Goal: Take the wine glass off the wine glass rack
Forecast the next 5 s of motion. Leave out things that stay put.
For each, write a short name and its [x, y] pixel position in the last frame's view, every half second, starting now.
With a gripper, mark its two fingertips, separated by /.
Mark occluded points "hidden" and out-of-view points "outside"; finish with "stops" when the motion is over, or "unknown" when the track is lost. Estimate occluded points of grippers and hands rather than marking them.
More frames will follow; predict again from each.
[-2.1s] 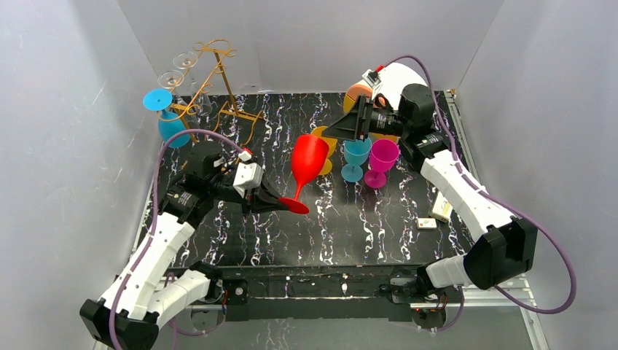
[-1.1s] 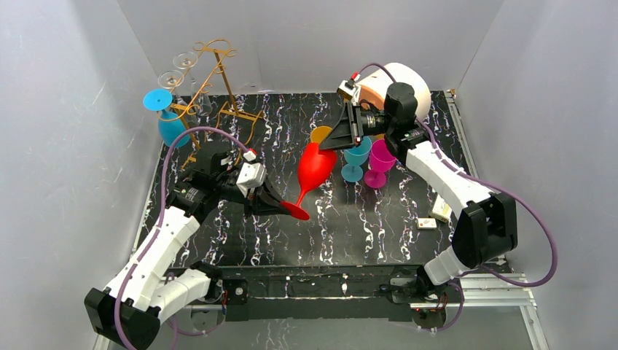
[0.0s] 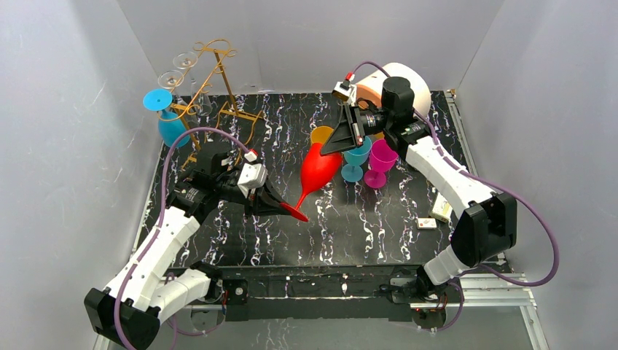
red wine glass: [315, 177] [314, 180] [314, 182] [314, 185] [337, 191] [365, 190] [382, 187] stops
robot's left gripper: [292, 210]/[292, 212] [293, 204]/[291, 214] [293, 192]/[289, 222] [280, 171]/[287, 204] [253, 146]/[279, 161] [246, 143]/[274, 150] [244, 145]/[273, 152] [245, 146]/[273, 155] stops
robot's right gripper: [319, 153]/[319, 153] [318, 154]/[318, 154] [316, 153]/[316, 153] [317, 153]/[317, 153] [313, 180]/[313, 180] [359, 180]/[359, 180] [379, 185]/[379, 185] [373, 175]/[373, 175] stops

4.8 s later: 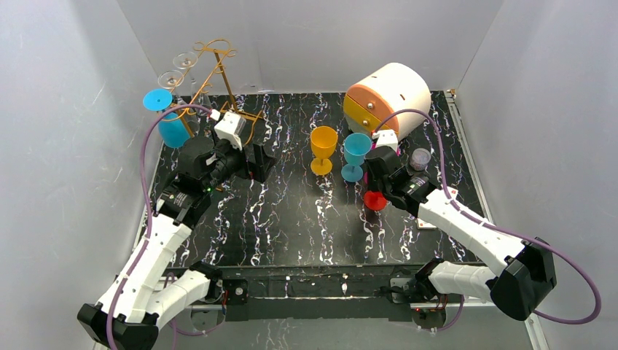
robot's left gripper: [249, 148]/[276, 158] [251, 149]/[278, 159] [253, 149]/[279, 160] [253, 149]/[279, 161] [245, 155]/[273, 163] [221, 180]/[252, 175] [242, 127]/[274, 129] [210, 98]/[244, 96] [192, 91]/[225, 88] [196, 97]/[228, 95] [211, 95]/[240, 89]
robot's right gripper: [373, 176]/[373, 176] [372, 173]/[372, 173] [372, 176]/[372, 176] [368, 176]/[377, 175] [352, 161]/[373, 159] [343, 152]/[365, 149] [337, 150]/[359, 148] [334, 152]/[355, 150] [331, 155]/[352, 152] stops

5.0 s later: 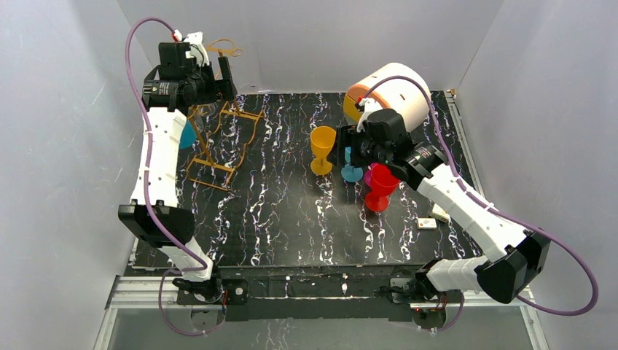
blue wine glass: [177, 122] [192, 124] [206, 124] [206, 125] [205, 125] [205, 125] [205, 125] [195, 125] [186, 125] [187, 123] [187, 119]
gold wire glass rack: [220, 115] [228, 114] stops
robot's left gripper: [206, 96]/[236, 92] [224, 92]/[250, 83] [235, 86]/[257, 74] [230, 73]/[254, 64] [149, 93]/[181, 72] [162, 115]/[191, 95] [172, 117]/[190, 101] [186, 114]/[192, 106] [187, 106]/[188, 104] [187, 102]/[188, 101] [182, 98]/[182, 97]

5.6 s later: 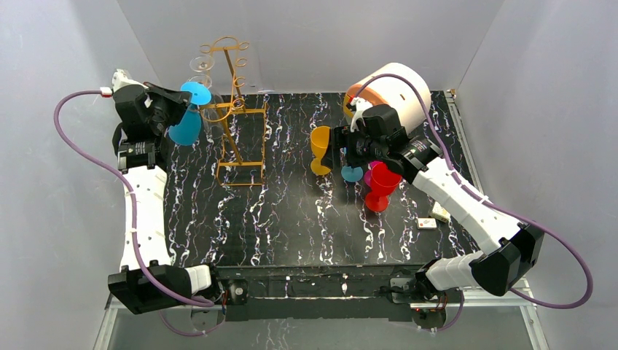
blue wine glass: [188, 114] [182, 117] [162, 107] [143, 150] [171, 171] [218, 181] [265, 191] [293, 201] [302, 202] [302, 198] [301, 196]
robot's left gripper: [186, 93]/[187, 92] [181, 96]/[181, 95] [160, 87]/[160, 86] [148, 131]/[148, 130] [171, 158]/[172, 157] [246, 172]/[246, 171] [275, 182]/[275, 182] [298, 198]/[298, 198] [299, 194]/[299, 194] [295, 199]/[299, 200] [298, 201]/[299, 201]
robot's right gripper: [322, 161]/[344, 156] [322, 161]/[344, 156] [322, 159]/[344, 154] [327, 158]/[349, 154] [328, 165]/[349, 161] [324, 180]/[340, 174] [318, 184]/[330, 182] [312, 187]/[318, 188] [308, 200]/[309, 200] [306, 195]/[306, 195] [306, 194]/[306, 194]

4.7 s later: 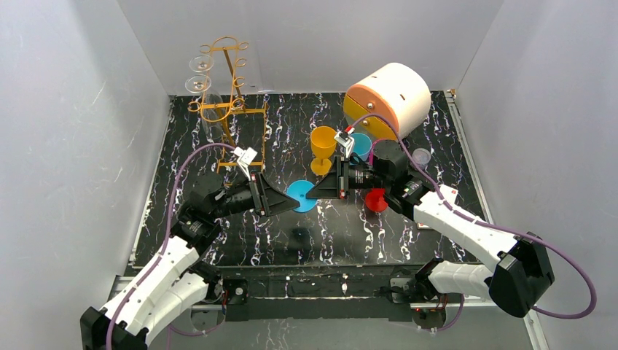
blue wine glass: [301, 196] [301, 195] [297, 191] [295, 189] [302, 189] [307, 195] [310, 197] [312, 199] [313, 201] stops
robot's left gripper: [296, 202]/[300, 203] [298, 201]/[299, 201] [295, 204]/[296, 205] [290, 215]/[290, 216] [289, 224]/[289, 225] [289, 230]/[289, 232] [290, 232]/[289, 233] [291, 234]/[290, 235] [290, 237]/[290, 238] stops
robot's right gripper: [306, 194]/[306, 194] [306, 194]/[306, 194] [310, 189]/[317, 186] [319, 170]/[335, 168] [320, 160]/[333, 159] [314, 158]/[325, 156] [312, 157]/[322, 158] [308, 160]/[316, 161] [310, 163]/[317, 164] [311, 163]/[318, 164] [314, 168]/[317, 169]

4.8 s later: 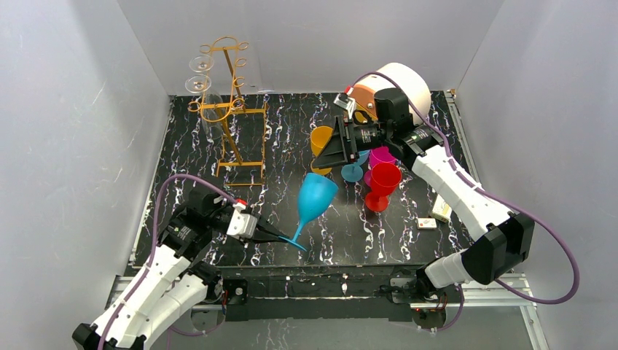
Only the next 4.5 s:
blue wine glass: [315, 204] [315, 204] [315, 208] [313, 206] [316, 204] [316, 204] [320, 207] [340, 200] [351, 189] [351, 190]
robot's left gripper: [289, 239]/[289, 241] [289, 239]/[289, 241] [288, 240]/[288, 241] [286, 241]/[286, 242] [288, 239]/[288, 241] [288, 236]/[288, 237] [288, 229]/[286, 241] [280, 213]/[280, 251] [265, 194]/[283, 217] [250, 189]/[275, 199]
robot's right gripper: [312, 164]/[318, 165] [316, 173]/[319, 174] [310, 192]/[311, 192] [313, 179]/[314, 180] [314, 183]/[315, 184] [317, 185]/[317, 185] [317, 187]/[317, 187] [324, 190]/[324, 190] [343, 191]/[343, 191] [338, 186]/[338, 186]

